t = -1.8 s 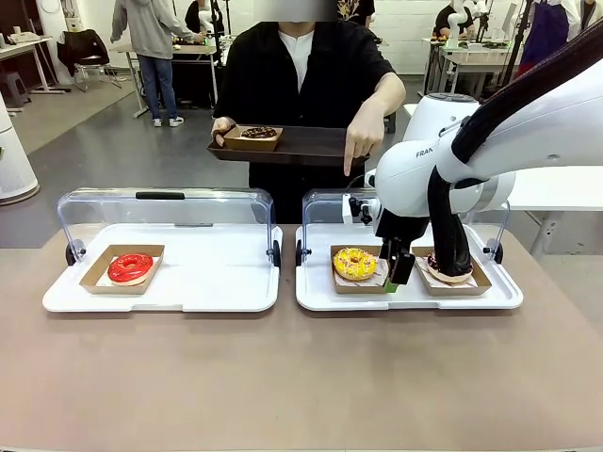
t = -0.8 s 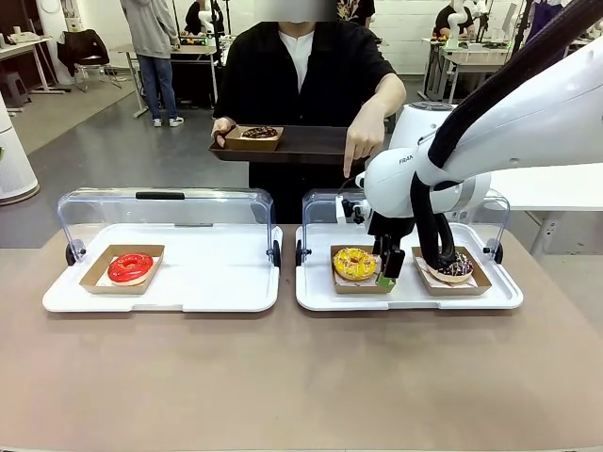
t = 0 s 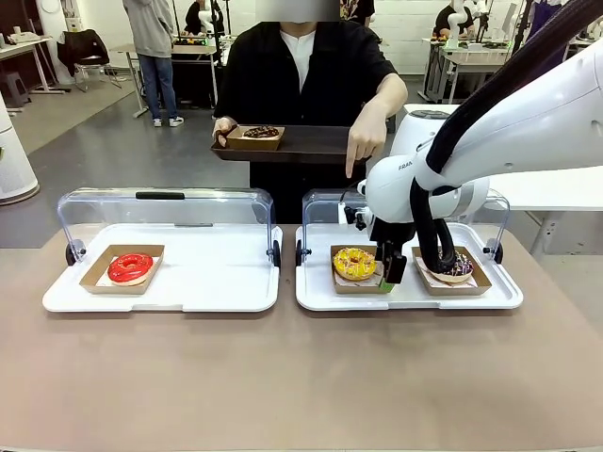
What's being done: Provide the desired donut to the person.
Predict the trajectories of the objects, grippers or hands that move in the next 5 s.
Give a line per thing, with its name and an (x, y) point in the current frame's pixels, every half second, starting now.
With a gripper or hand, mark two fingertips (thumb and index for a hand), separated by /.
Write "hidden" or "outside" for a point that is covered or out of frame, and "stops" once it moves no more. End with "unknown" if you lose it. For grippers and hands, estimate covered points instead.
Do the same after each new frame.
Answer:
yellow donut in paper box: (360, 268) (360, 268) (358, 267) (359, 263) (359, 260) (359, 258) (358, 249) (362, 225) (359, 187) (351, 162) (346, 155)
chocolate donut in paper box: (256, 137) (256, 137) (256, 136) (257, 136) (257, 136) (257, 136) (254, 136) (252, 137) (252, 139) (247, 142) (240, 157)
dark brown serving tray: (291, 144) (291, 143) (291, 142) (292, 143) (292, 143) (291, 142) (289, 143) (287, 144) (288, 144) (288, 148) (285, 165)
human hand on the left: (224, 145)/(227, 146) (224, 144)/(227, 145) (224, 143)/(227, 144) (225, 144)/(228, 145) (225, 144)/(228, 145) (224, 143)/(227, 144) (222, 143)/(225, 145) (219, 145)/(223, 147) (219, 147)/(223, 148) (213, 150)/(217, 151) (200, 167)/(206, 165)
human hand on the right: (358, 155)/(349, 177) (358, 154)/(349, 176) (356, 153)/(347, 174) (356, 153)/(346, 174) (355, 153)/(346, 174) (355, 153)/(346, 174) (355, 148)/(344, 169) outside (372, 145)/(367, 148) (369, 145)/(370, 150) (374, 165)/(385, 155)
robot's right gripper: (378, 263)/(383, 291) (379, 266)/(384, 294) (380, 283)/(381, 286) (380, 285)/(380, 287) (380, 285)/(380, 285) (381, 282)/(381, 282) (381, 267)/(382, 268) (403, 246)/(403, 247) (397, 197)/(397, 198) (384, 169)/(384, 169) (375, 166)/(375, 166)

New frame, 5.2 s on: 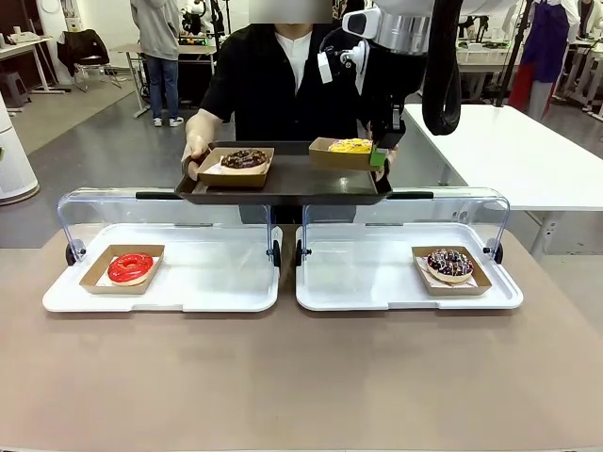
yellow donut in paper box: (345, 153) (346, 154) (346, 154) (344, 154) (336, 153) (322, 153) (323, 157) (328, 167) stops
human hand on the right: (379, 178)/(394, 157) (381, 188)/(403, 154) (380, 191)/(404, 152) (380, 190)/(406, 151) (382, 187)/(407, 148) (383, 185)/(408, 147) (380, 182)/(404, 145) (378, 182)/(400, 145) (378, 182)/(398, 146) (378, 179)/(395, 144) (377, 176)/(394, 142)
robot's right gripper: (375, 164)/(375, 164) (376, 164)/(376, 164) (376, 164)/(376, 165) (375, 164)/(376, 165) (366, 162)/(366, 163) (349, 163)/(350, 163) (352, 164)/(352, 164) (359, 180)/(359, 181) (358, 177)/(362, 184) (354, 168)/(365, 185) (355, 160)/(368, 180)

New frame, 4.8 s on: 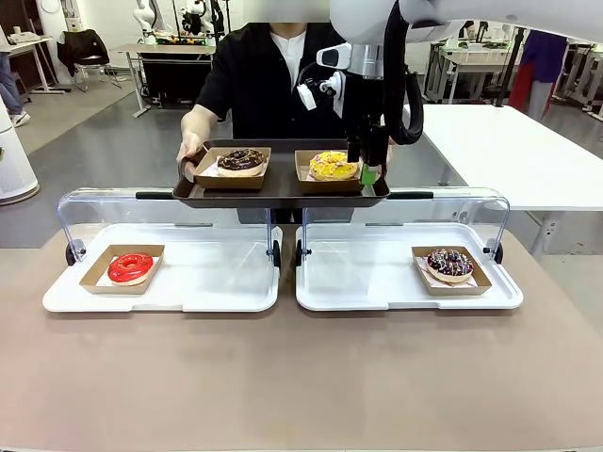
yellow donut in paper box: (330, 170) (329, 169) (330, 172) (329, 172) (350, 157) (385, 140) (421, 128) (448, 132) (481, 143) (492, 147) (497, 148)
chocolate donut in paper box: (233, 167) (233, 166) (233, 170) (233, 168) (266, 156) (324, 146) (397, 143) (450, 148) (497, 163) (511, 167) (517, 167)
dark brown serving tray: (282, 174) (281, 173) (282, 176) (281, 175) (310, 162) (358, 148) (409, 141) (449, 144) (490, 158) (502, 161) (508, 162)
human hand on the left: (189, 179)/(197, 172) (189, 177)/(196, 172) (190, 182)/(197, 176) (190, 180)/(197, 174) (225, 167)/(229, 163) (290, 152)/(293, 157) (373, 145)/(378, 159) (441, 159)/(441, 168) (496, 173)/(501, 184) (515, 178)/(518, 188) (526, 180)/(524, 189)
human hand on the right: (378, 176)/(395, 142) (375, 175)/(392, 141) (375, 179)/(395, 143) (373, 178)/(393, 142) (388, 161)/(398, 131) (406, 137)/(407, 124) (416, 117)/(415, 123) (433, 121)/(426, 126) (462, 132)/(453, 137) (472, 135)/(463, 140) (476, 136)/(468, 140)
robot's right gripper: (354, 163)/(366, 183) (370, 142)/(382, 161) (423, 111)/(437, 126) (454, 132)/(469, 146) (463, 136)/(478, 152) (462, 136)/(477, 151) (462, 136)/(477, 151) (463, 131)/(479, 144) (526, 97)/(549, 99) (546, 114)/(561, 125) (538, 142)/(556, 156)

